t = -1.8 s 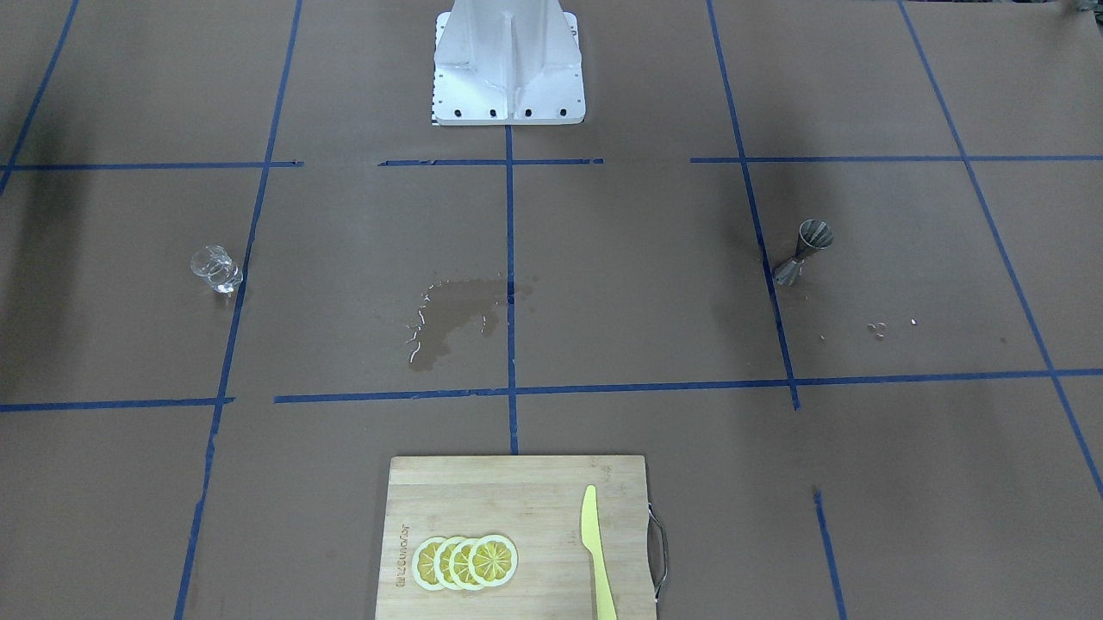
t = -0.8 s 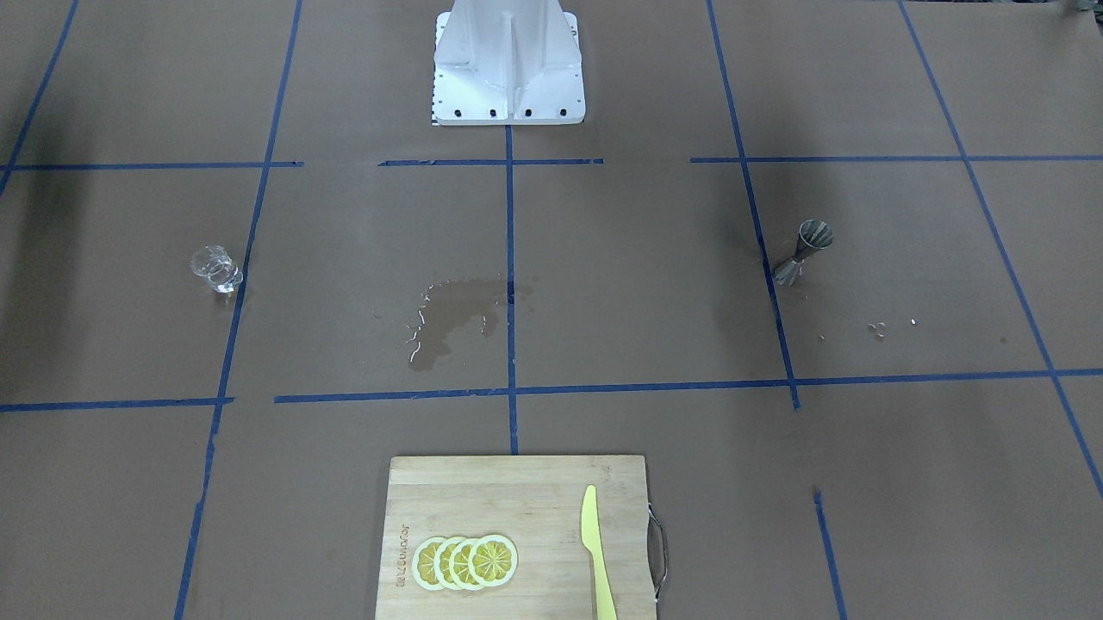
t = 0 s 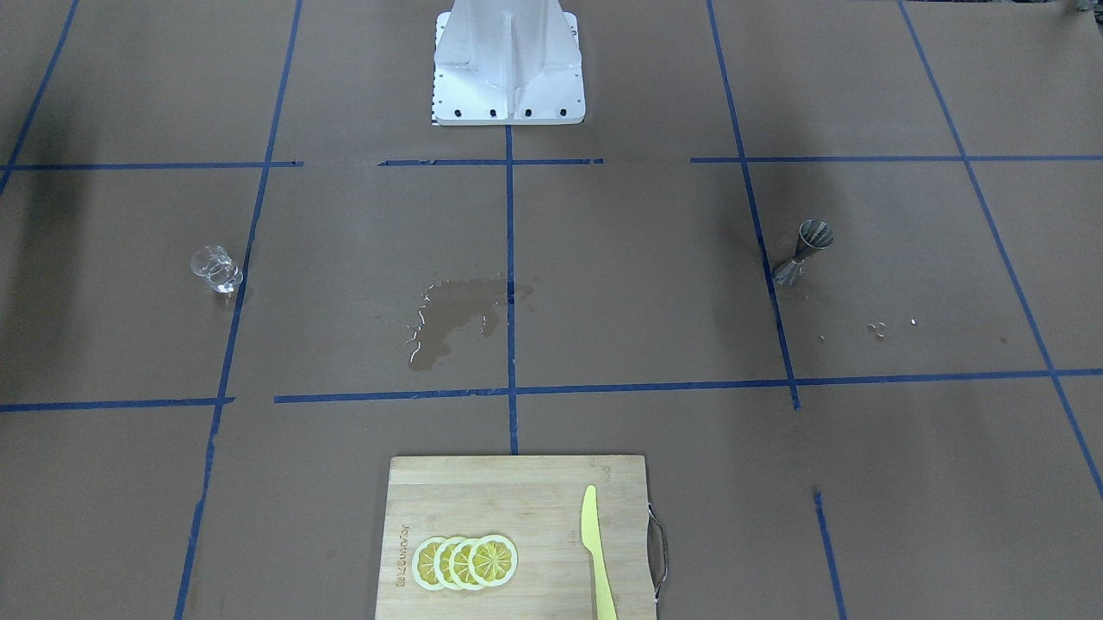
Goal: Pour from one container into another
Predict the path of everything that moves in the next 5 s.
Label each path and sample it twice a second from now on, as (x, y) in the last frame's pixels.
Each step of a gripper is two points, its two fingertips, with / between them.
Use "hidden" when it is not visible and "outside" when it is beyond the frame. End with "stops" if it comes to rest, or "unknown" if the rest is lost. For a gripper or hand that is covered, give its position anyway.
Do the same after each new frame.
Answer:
robot's left gripper: outside outside outside (1024, 264)/(961, 243) (917, 252)/(855, 237) (884, 224)/(822, 216) (885, 198)/(825, 190) (876, 191)/(814, 187) (861, 201)/(799, 200) (834, 217)/(776, 217) (831, 230)/(774, 231)

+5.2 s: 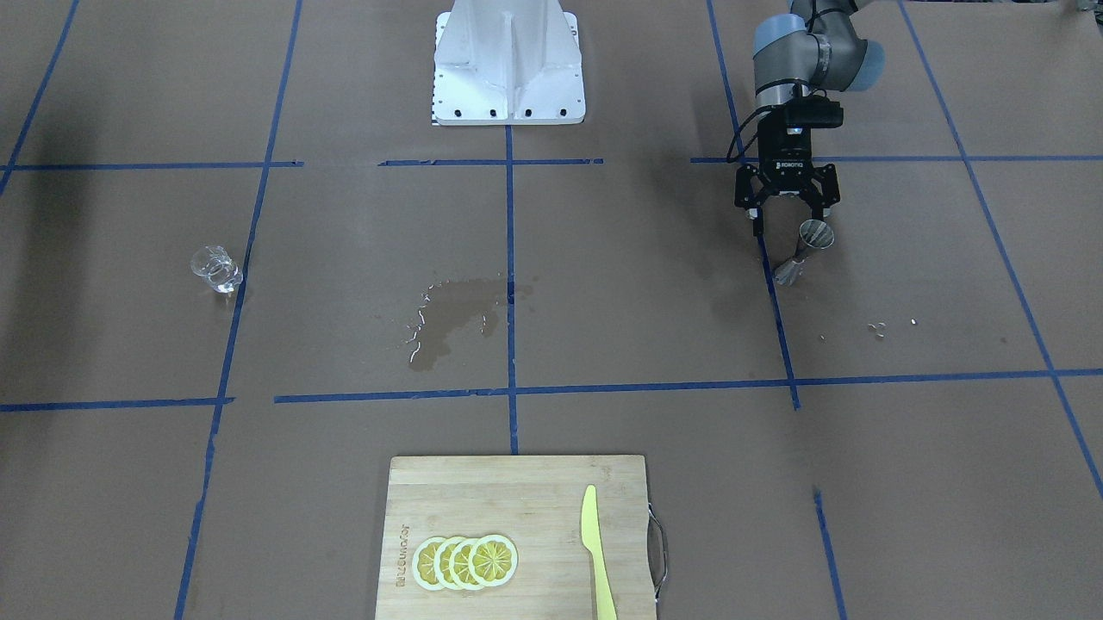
steel jigger: (803, 251) (803, 251) (803, 251) (803, 251) (804, 251) (804, 250) (804, 249) (790, 245) (776, 241) (762, 239) (750, 238)
robot's left gripper: (817, 236)/(762, 237) (820, 243)/(765, 245) (829, 250)/(773, 254) (823, 258)/(769, 262) (829, 265)/(779, 270) (822, 271)/(789, 274) (810, 272)/(797, 274) (804, 268)/(791, 269) (775, 266)/(761, 266) (766, 266)/(752, 265) (753, 265)/(739, 264)
robot's right gripper: outside outside outside outside outside outside outside outside (1, 270)/outside (143, 259)/(75, 277) (224, 231)/(158, 242)

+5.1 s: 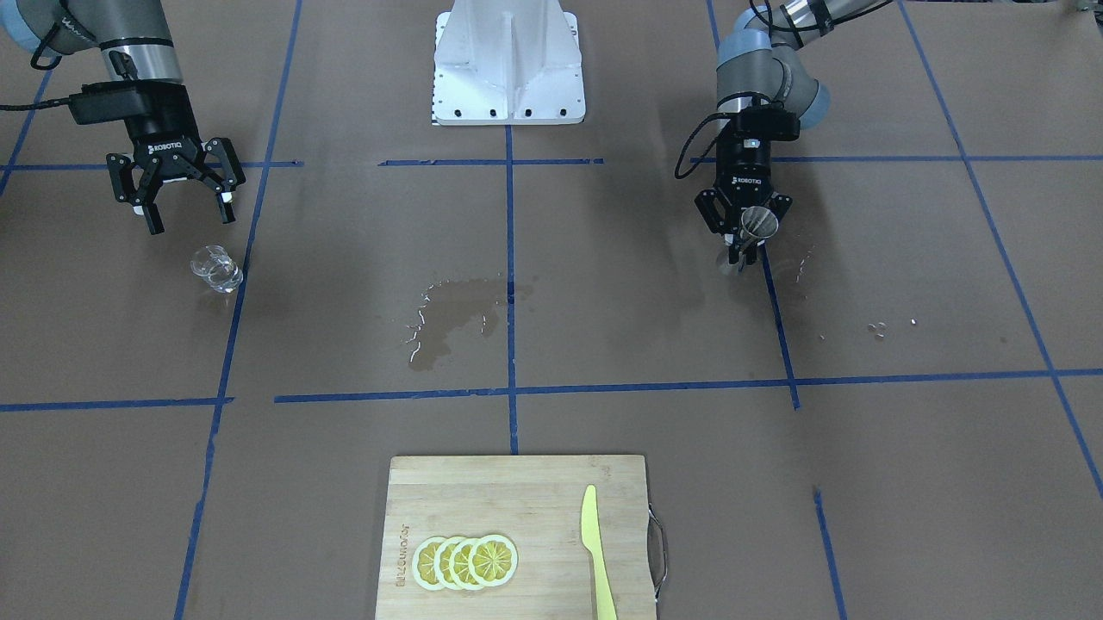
robot's right gripper: (228, 227)/(162, 236) (224, 217)/(159, 223) (237, 227)/(174, 231) (262, 238)/(200, 242) (256, 245)/(194, 249) (250, 257)/(188, 260) (249, 267)/(189, 269) (248, 272)/(188, 273) (246, 277)/(186, 278) (248, 282)/(192, 283) (239, 287)/(200, 287)

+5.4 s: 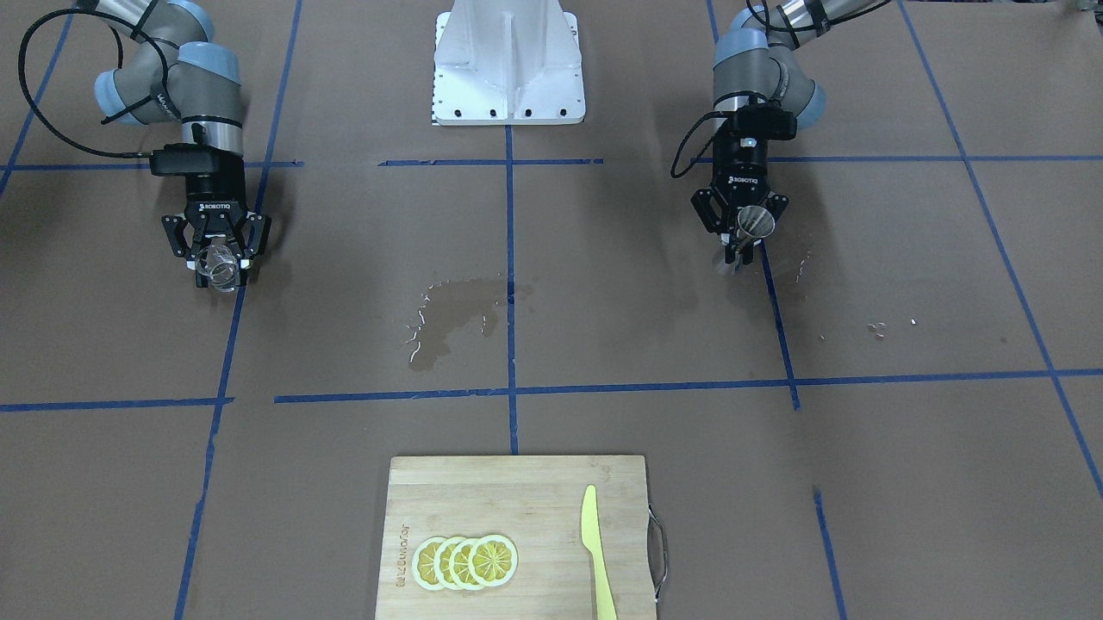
clear glass measuring cup: (219, 267) (228, 268) (273, 265) (321, 252) (361, 229) (392, 214) (405, 206) (409, 203) (417, 199) (426, 195) (436, 192)
steel jigger: (745, 236) (737, 227) (705, 222) (660, 225) (605, 232) (556, 235) (539, 237) (541, 237) (531, 237) (515, 237) (499, 236)
robot's left gripper: (746, 264)/(732, 263) (740, 255)/(725, 254) (717, 250)/(702, 248) (657, 253)/(642, 251) (601, 260)/(587, 256) (544, 261)/(531, 255) (539, 268)/(526, 263) (545, 270)/(531, 265) (528, 262)/(515, 257) (509, 264)/(497, 258) (498, 264)/(486, 259)
robot's right gripper: (239, 287)/(205, 288) (248, 291)/(213, 294) (286, 289)/(250, 294) (342, 276)/(305, 281) (393, 256)/(354, 261) (421, 241)/(381, 246) (436, 232)/(396, 237) (434, 230)/(394, 236) (439, 227)/(398, 232) (443, 226)/(403, 230) (458, 220)/(420, 224)

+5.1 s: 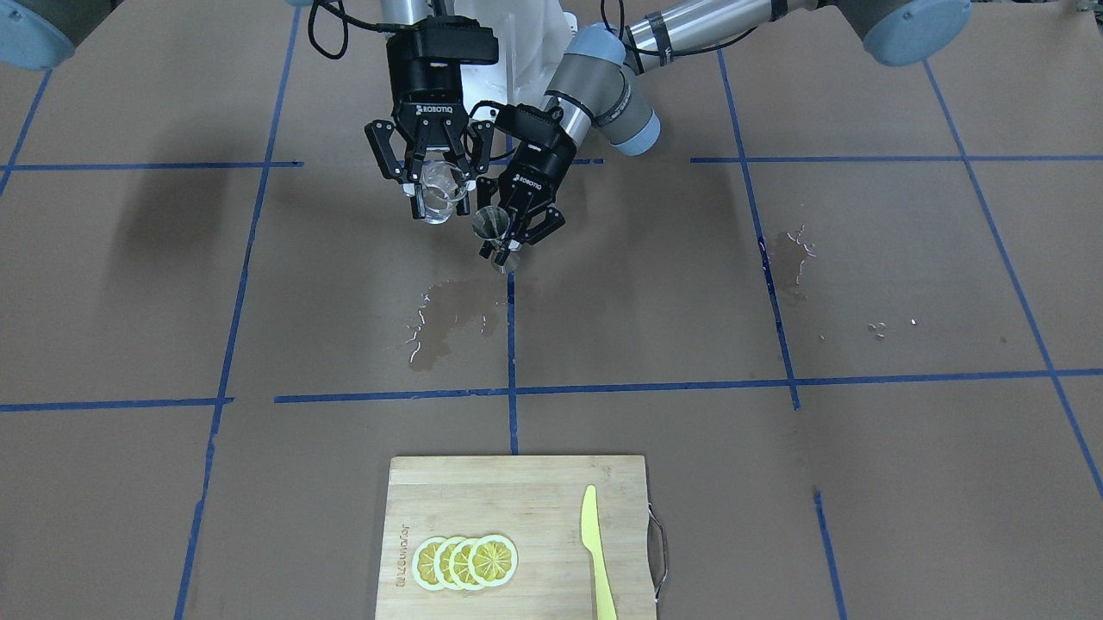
robot's right gripper: (460, 219)/(423, 222) (465, 216)/(430, 219) (466, 213)/(433, 215) (462, 211)/(431, 211) (456, 212)/(428, 209) (453, 213)/(429, 208) (453, 214)/(431, 208) (450, 214)/(432, 207) stops

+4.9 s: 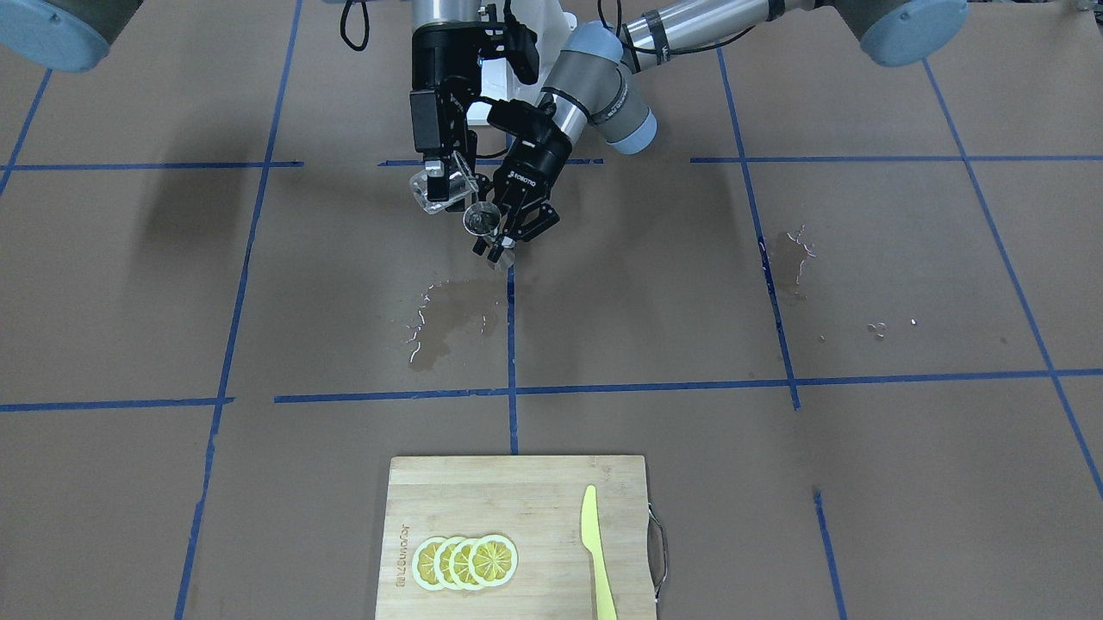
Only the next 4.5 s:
clear glass measuring cup: (443, 186) (446, 183) (450, 179) (438, 179) (408, 187) (376, 202) (355, 212) stops
steel jigger: (489, 232) (490, 231) (491, 230) (513, 232) (572, 233) (655, 224) (732, 221) (795, 227) (818, 228) (820, 228)
robot's left gripper: (490, 261)/(479, 255) (491, 261)/(479, 255) (490, 260)/(478, 254) (503, 261)/(491, 256) (563, 264)/(550, 259) (656, 256)/(641, 253) (748, 244)/(733, 241) (810, 255)/(796, 252) (813, 256)/(800, 253) (821, 254)/(807, 252)
robot's right gripper: (454, 214)/(440, 206) (456, 215)/(442, 207) (465, 211)/(445, 203) (467, 209)/(433, 205) (423, 218)/(383, 216) (385, 239)/(343, 237) (376, 246)/(334, 244) stops

